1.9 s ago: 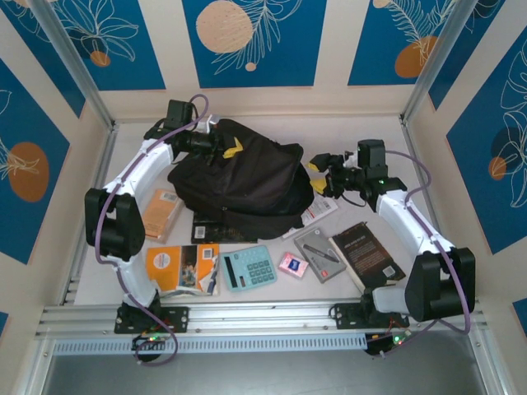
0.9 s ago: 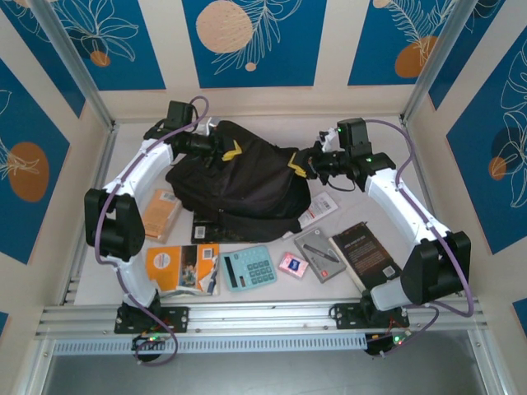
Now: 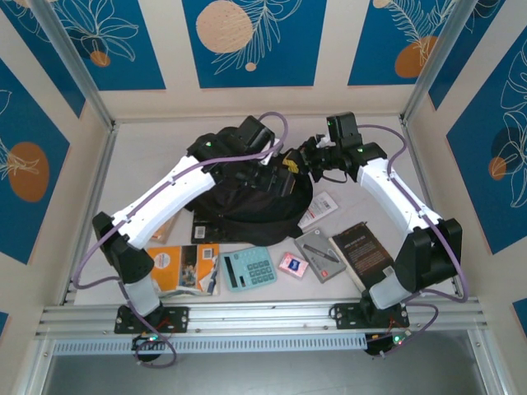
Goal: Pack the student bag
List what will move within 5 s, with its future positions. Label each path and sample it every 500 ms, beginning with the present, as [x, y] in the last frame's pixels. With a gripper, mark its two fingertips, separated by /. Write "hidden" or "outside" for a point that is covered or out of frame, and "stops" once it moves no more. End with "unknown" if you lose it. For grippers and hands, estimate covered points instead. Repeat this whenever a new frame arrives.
black backpack: [244, 187] [244, 187] [244, 187] [244, 187] [243, 187] [241, 186] [240, 185] [240, 185] [240, 185] [239, 177] [233, 178]
light blue calculator: [248, 268] [248, 268] [248, 268] [248, 268] [248, 268] [248, 268] [248, 268] [249, 268] [244, 265] [254, 249] [260, 207]
robot's left gripper: [258, 178]/[287, 187] [260, 166]/[284, 176] [274, 171]/[274, 171] [257, 162]/[257, 162] [240, 153]/[240, 153] [235, 152]/[235, 152] [229, 150]/[229, 150] [228, 153]/[229, 153] [228, 153]/[228, 153] [228, 146]/[229, 146] [231, 138]/[231, 138]
robot's right gripper: [284, 163]/[284, 164] [280, 159]/[280, 160] [278, 159]/[278, 160] [294, 152]/[301, 166] [288, 214]/[301, 218] [231, 268]/[245, 259] [216, 272]/[230, 262] [227, 275]/[236, 267] [234, 268]/[237, 266] [242, 250]/[244, 248] [258, 205]/[260, 204]

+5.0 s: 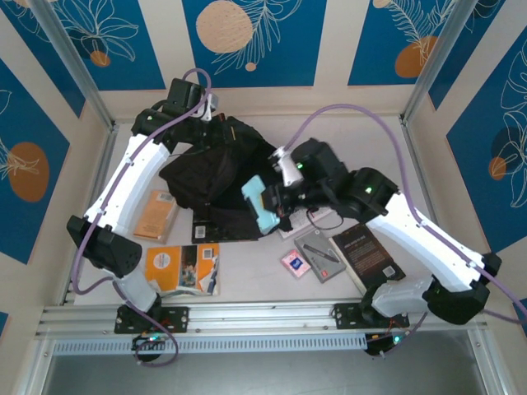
black backpack: [233, 178] [233, 177] [236, 170] [241, 166] [245, 171] [245, 179] [244, 183] [243, 185] stops
light blue calculator: [260, 204] [264, 176] [251, 167] hidden hidden hidden hidden hidden hidden hidden hidden
pink tissue pack: [296, 263] [296, 263] [296, 263] [296, 263] [296, 263] [296, 263] [296, 263] [296, 263] [296, 264] [296, 264] [293, 251]
robot's left gripper: [231, 138]/[231, 138] [234, 135]/[234, 134] [239, 123]/[239, 122] [249, 118]/[250, 118] [246, 118]/[246, 118] [240, 131]/[240, 131] [237, 141]/[237, 141] [234, 143]/[234, 143] [233, 148]/[234, 148] stops
robot's right gripper: [262, 200]/[264, 199] [272, 173]/[273, 174] [262, 160]/[262, 161] [236, 152]/[237, 153] [234, 154]/[245, 166] [264, 167]/[277, 172] [283, 252]/[302, 246] [284, 269]/[303, 259] [288, 270]/[306, 259] [287, 274]/[304, 266] [285, 257]/[299, 253]

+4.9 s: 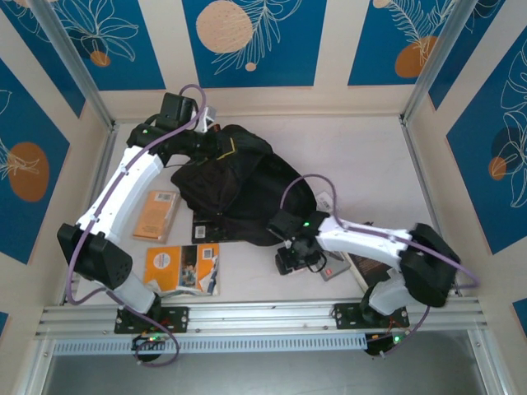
pink tissue pack: [296, 263] [283, 204] [263, 171] [246, 172] hidden hidden hidden hidden hidden hidden hidden
gray pen case: [324, 253] [324, 253] [324, 253] [324, 253] [324, 253] [324, 253] [324, 253] [324, 253] [322, 254] [315, 262] [315, 262]
robot's left gripper: [233, 150]/[233, 149] [232, 149]/[233, 149] [232, 131]/[232, 131] [234, 130]/[234, 130] [242, 150]/[242, 150] [261, 166]/[261, 166] [260, 168]/[261, 168] [254, 164]/[254, 164] stops
robot's right gripper: [286, 268]/[300, 263] [286, 199]/[296, 202] [251, 163]/[262, 170] [237, 154]/[253, 164] [296, 202]/[314, 208] [330, 261]/[348, 276] [326, 251]/[344, 271] [331, 249]/[354, 266] [319, 240]/[343, 254] [305, 260]/[331, 268] [301, 259]/[332, 264]

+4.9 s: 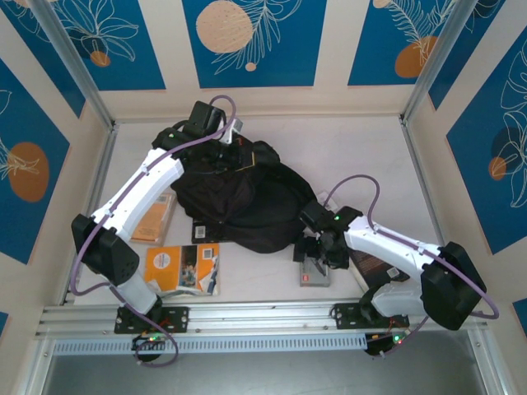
black backpack: [245, 193] [245, 193] [245, 193] [243, 192] [241, 190] [241, 186] [241, 184] [242, 188] [243, 193] [241, 202] [240, 205]
gray pen case: [315, 262] [315, 262] [319, 257] [312, 228] [282, 194] [262, 192] [243, 190] [245, 194] [247, 198] [241, 207] [240, 210]
robot's left gripper: [252, 163]/[252, 163] [251, 163]/[251, 163] [250, 163]/[250, 163] [248, 160]/[248, 160] [245, 154]/[245, 154] [249, 142]/[249, 142] [249, 139]/[249, 139] [243, 149]/[243, 149] [244, 165]/[244, 165] [233, 172]/[233, 172] [233, 175]/[233, 175]
robot's right gripper: [302, 260]/[332, 264] [299, 260]/[329, 264] [304, 263]/[328, 266] [307, 235]/[331, 240] [269, 180]/[290, 191] [251, 175]/[266, 192] [240, 175]/[260, 195] [276, 181]/[300, 192] [324, 174]/[344, 189] [329, 182]/[350, 198] [318, 184]/[340, 198]

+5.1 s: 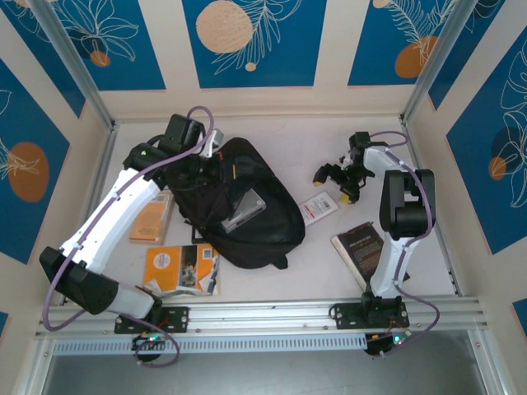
black backpack: [240, 205] [240, 205] [240, 205] [240, 205] [240, 205] [240, 205] [236, 205] [235, 206] [235, 206] [234, 206] [236, 192]
gray pen case: [240, 210] [240, 211] [240, 211] [240, 211] [240, 212] [240, 212] [237, 212] [236, 212] [236, 212] [236, 211] [238, 199]
clear case with white label: [306, 216] [296, 219] [296, 219] [296, 219] [299, 217] [304, 215] [301, 210] [303, 207] [306, 209] [312, 207] [309, 170]
robot's left gripper: [233, 176]/[233, 176] [231, 177]/[231, 177] [228, 179]/[228, 179] [228, 179]/[228, 179] [228, 179]/[228, 179] [228, 181]/[229, 181] [229, 181]/[229, 181] [229, 178]/[230, 178] [230, 177]/[230, 177] [229, 174]/[229, 174] [233, 147]/[233, 147]
robot's right gripper: [316, 185]/[338, 199] [305, 209]/[326, 220] [310, 208]/[329, 219] [324, 199]/[342, 213] [316, 203]/[333, 215] [310, 207]/[321, 216] [310, 205]/[311, 206] [315, 190]/[316, 191] [318, 191]/[319, 191] [316, 199]/[317, 199] [319, 169]/[320, 169]

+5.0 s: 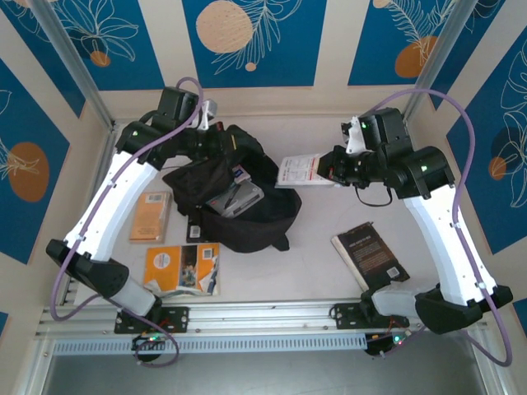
black backpack: [236, 192] [241, 192] [249, 190] [250, 189] [251, 191] [253, 197] [249, 172] [248, 163] [253, 169] stops
pink tissue pack: [238, 174] hidden hidden hidden [254, 174] hidden hidden hidden hidden hidden hidden
gray pen case: [238, 199] [242, 199] [247, 198] [249, 197] [249, 199] [253, 206] [254, 181] [258, 175] hidden hidden hidden
clear case with white label: [309, 170] [270, 188] [253, 189] [253, 188] [261, 192] [267, 197] [264, 171] [267, 165] hidden hidden hidden
robot's left gripper: [233, 147]/[233, 147] [250, 148]/[250, 148] [260, 141]/[260, 141] [258, 139]/[258, 139] [255, 141]/[256, 141] [258, 153]/[259, 153] [257, 118]/[257, 118] [268, 117]/[268, 117] [266, 135]/[282, 132] [149, 163]/[180, 151] [118, 226]/[142, 206]
robot's right gripper: [318, 169]/[319, 169] [284, 186]/[285, 187] [260, 176]/[263, 180] [256, 171]/[270, 186] [272, 190]/[287, 201] [288, 196]/[306, 201] [294, 210]/[311, 214] [275, 203]/[291, 208] [293, 197]/[312, 203] [306, 213]/[326, 217] [299, 221]/[317, 225]

